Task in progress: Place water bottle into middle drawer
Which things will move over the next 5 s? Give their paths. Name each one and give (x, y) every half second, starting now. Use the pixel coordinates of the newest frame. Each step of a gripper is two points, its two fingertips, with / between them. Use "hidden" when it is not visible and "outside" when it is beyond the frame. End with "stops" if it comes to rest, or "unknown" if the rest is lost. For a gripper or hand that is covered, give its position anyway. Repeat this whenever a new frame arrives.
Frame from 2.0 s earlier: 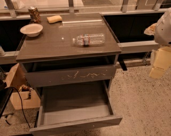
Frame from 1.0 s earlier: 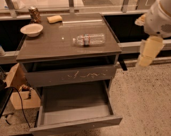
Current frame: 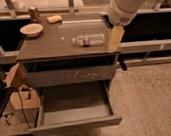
robot gripper with yellow fingers: (111, 51)/(104, 11) (111, 51)/(104, 11) (108, 50)/(101, 11) (104, 48)/(98, 12) (100, 47)/(95, 14) (98, 46)/(95, 16) (97, 45)/(95, 17) (96, 44)/(96, 18) (96, 44)/(95, 18) (96, 45)/(95, 20) (96, 48)/(94, 23)

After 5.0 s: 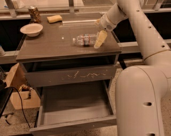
clear plastic water bottle: (90, 40) (90, 40) (90, 40) (89, 39) (89, 39) (89, 38) (89, 36) (95, 31) (102, 23) (102, 25) (100, 34)
robot gripper with yellow fingers: (96, 48)/(94, 23) (95, 50)/(93, 26) (93, 49)/(91, 32) (92, 46)/(90, 35) (91, 45)/(90, 36) (91, 44)/(90, 35) (92, 42)/(91, 32) (97, 37)/(97, 26) (104, 31)/(106, 18) (103, 34)/(105, 20) (101, 42)/(103, 28)

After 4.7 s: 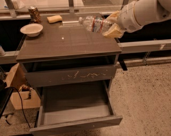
clear plastic water bottle: (102, 26) (99, 37) (96, 49) (93, 59) (90, 65) (87, 71) (85, 79) (84, 87) (83, 95) (81, 100) (80, 101)
robot gripper with yellow fingers: (103, 35)/(105, 20) (100, 46)/(101, 32) (97, 57)/(97, 43) (94, 66)/(94, 53) (91, 72)/(91, 59) (89, 78)/(88, 65) (88, 85)/(87, 73) (87, 93)/(87, 81) (86, 100)/(85, 89) (84, 105)/(83, 95) (84, 106)/(82, 96)

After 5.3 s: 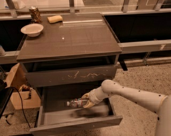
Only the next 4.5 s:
clear plastic water bottle: (80, 103) (78, 104) (77, 105) (78, 107) (77, 108) (77, 109) (76, 110) (76, 110) (76, 110) (78, 112)
robot gripper with yellow fingers: (83, 107)/(81, 98) (82, 109)/(80, 99) (81, 110)/(79, 101) (82, 112)/(80, 102) (81, 113)/(79, 103) (81, 113)/(79, 104) (80, 114)/(78, 104) (80, 114)/(78, 104) (80, 114)/(78, 104) (85, 118)/(79, 99)

